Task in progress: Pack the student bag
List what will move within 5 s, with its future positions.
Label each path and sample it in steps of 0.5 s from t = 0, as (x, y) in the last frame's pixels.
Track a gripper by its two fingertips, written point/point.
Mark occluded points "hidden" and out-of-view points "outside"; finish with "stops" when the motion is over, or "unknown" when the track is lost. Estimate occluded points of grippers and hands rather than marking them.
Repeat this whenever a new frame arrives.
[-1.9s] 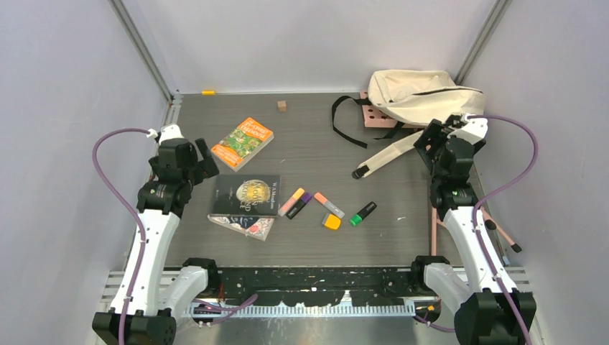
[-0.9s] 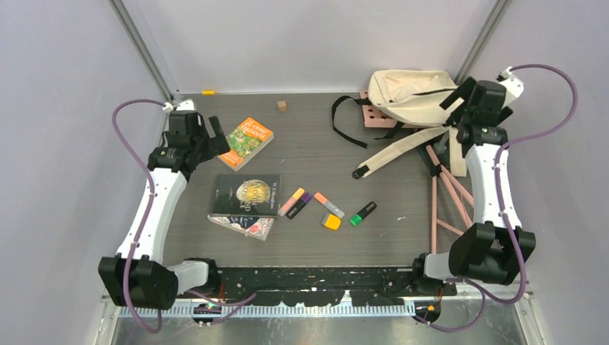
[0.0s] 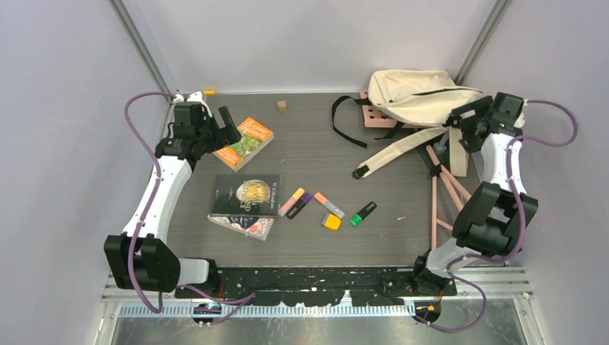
cream canvas backpack: (422, 97) (422, 98) (422, 95) (422, 95) (428, 87) (443, 61) (399, 55) (343, 73) (304, 120) (310, 135) (322, 141)
robot's left gripper: (213, 144)/(239, 134) (209, 141)/(234, 127) (195, 152)/(221, 137) (193, 162)/(219, 146) (186, 167)/(213, 151) (174, 171)/(203, 154) (176, 154)/(206, 139) (196, 141)/(223, 127) (191, 139)/(216, 123) (185, 150)/(213, 134) (198, 159)/(224, 144)
robot's right gripper: (453, 115)/(461, 140) (450, 123)/(452, 130) (453, 111)/(458, 125) (439, 116)/(442, 125) (462, 94)/(464, 100) (476, 41)/(480, 46) (447, 6)/(452, 9) (336, 26)/(340, 26) (306, 91)/(309, 91) (332, 84)/(344, 85) (389, 83)/(415, 86)

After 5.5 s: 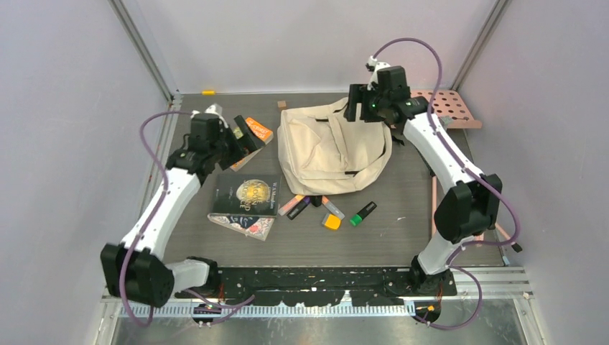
robot's left gripper: (242, 157)/(263, 143) (271, 144)/(289, 133) (278, 145)/(286, 142) (284, 147)/(285, 146) (285, 147)/(286, 147) (286, 147)/(286, 147) (286, 148)/(286, 148) (284, 148)/(285, 148) stops
robot's right gripper: (347, 115)/(369, 114) (331, 114)/(346, 114) (315, 117)/(330, 118) (312, 121)/(327, 119) (309, 126)/(322, 124) (320, 124)/(325, 123) (324, 124)/(324, 124) (328, 119)/(328, 119) (332, 132)/(332, 132) (336, 135)/(336, 135) (334, 148)/(334, 148)

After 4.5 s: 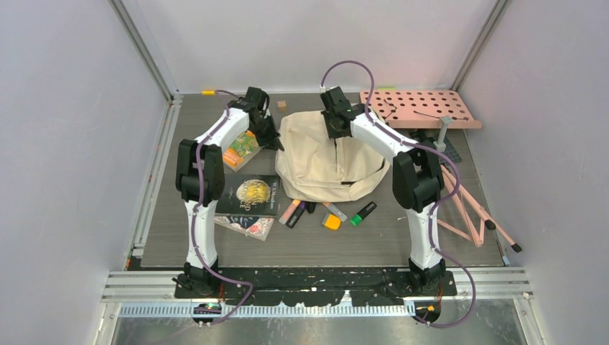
robot's left gripper: (282, 149)/(282, 149) (281, 148)/(281, 148) (280, 147)/(281, 147) (280, 147)/(281, 146) (280, 147)/(280, 146) (279, 148)/(280, 148) (279, 148)/(279, 148) (278, 148)/(279, 147) (259, 133)/(278, 124) (290, 151)/(311, 151) (294, 158)/(314, 161)
robot's right gripper: (335, 135)/(335, 135) (334, 147)/(334, 147) (338, 151)/(338, 151) (339, 156)/(339, 156) (334, 167)/(334, 167) (335, 175)/(335, 175) (330, 183)/(330, 183) (327, 187)/(331, 186) (327, 162)/(346, 155) (336, 151)/(354, 149) (333, 154)/(347, 153)

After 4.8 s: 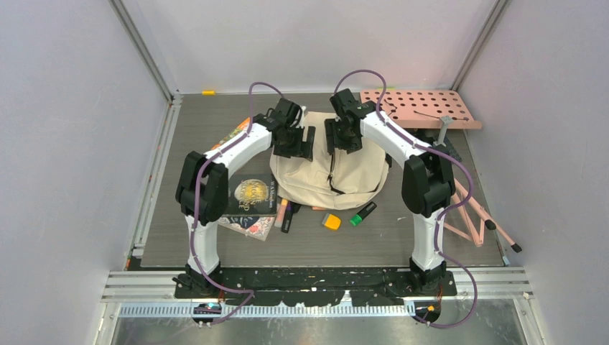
cream canvas backpack: (329, 160) (329, 160) (328, 160) (327, 160) (332, 162) (337, 164) (341, 166) (341, 166) (340, 166) (340, 166) (334, 162)
orange-capped grey highlighter: (328, 206) (328, 206) (329, 206) (329, 207) hidden hidden hidden hidden hidden hidden (343, 212)
peach and orange highlighter: (281, 212) (281, 212) (282, 212) (284, 212) (286, 214) stops
robot's left gripper: (292, 157)/(313, 159) (298, 156)/(314, 158) (306, 158)/(306, 158) (292, 157)/(292, 157) (287, 161)/(287, 161) (266, 161)/(266, 161) (299, 129)/(320, 128) (316, 157)/(339, 159) (321, 156)/(346, 159) (320, 161)/(333, 165) (318, 154)/(318, 154)
robot's right gripper: (331, 153)/(347, 152) (335, 156)/(348, 155) (341, 153)/(342, 153) (347, 156)/(347, 156) (349, 159)/(349, 159) (362, 160)/(362, 160) (359, 160)/(359, 160) (358, 159)/(358, 159) stops

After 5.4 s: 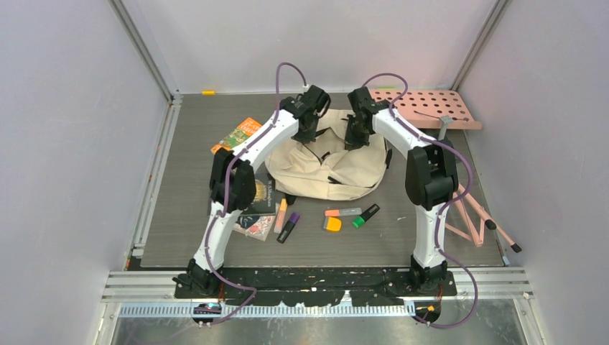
green-capped black highlighter: (366, 215) (366, 215) (366, 215) (366, 215) (366, 215) (366, 215) (366, 215) (368, 203) (359, 179) (337, 147) hidden
robot's right gripper: (350, 149)/(350, 149) (351, 142)/(362, 143) (372, 169)/(389, 174) (365, 189)/(382, 197) (369, 202)/(382, 207) (368, 206)/(380, 211) (368, 205)/(377, 209) (371, 200)/(378, 203) (366, 157)/(373, 160) (335, 128)/(342, 130) (320, 137)/(326, 138)

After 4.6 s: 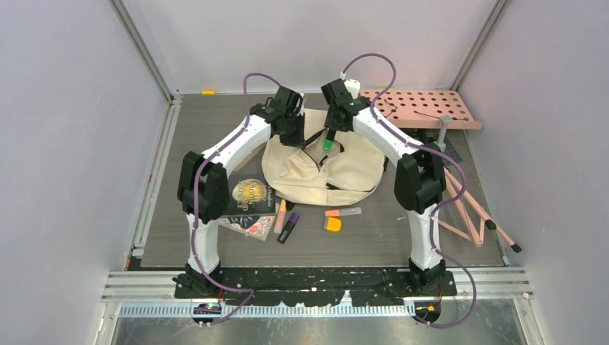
green-capped black highlighter: (330, 137) hidden hidden (317, 152) stops
yellow eraser: (332, 224) (332, 224) (332, 224) (332, 224) (332, 224) (332, 224) (333, 225) (333, 227) (333, 212) (335, 178) (332, 154)
robot's right gripper: (331, 125)/(338, 127) (315, 143)/(321, 144) (310, 149)/(318, 151) (312, 150)/(325, 153) (322, 165)/(338, 164) (321, 214)/(336, 207) (320, 222)/(334, 213) (322, 231)/(336, 221) (325, 229)/(337, 222) (320, 193)/(333, 187) (324, 152)/(337, 151)

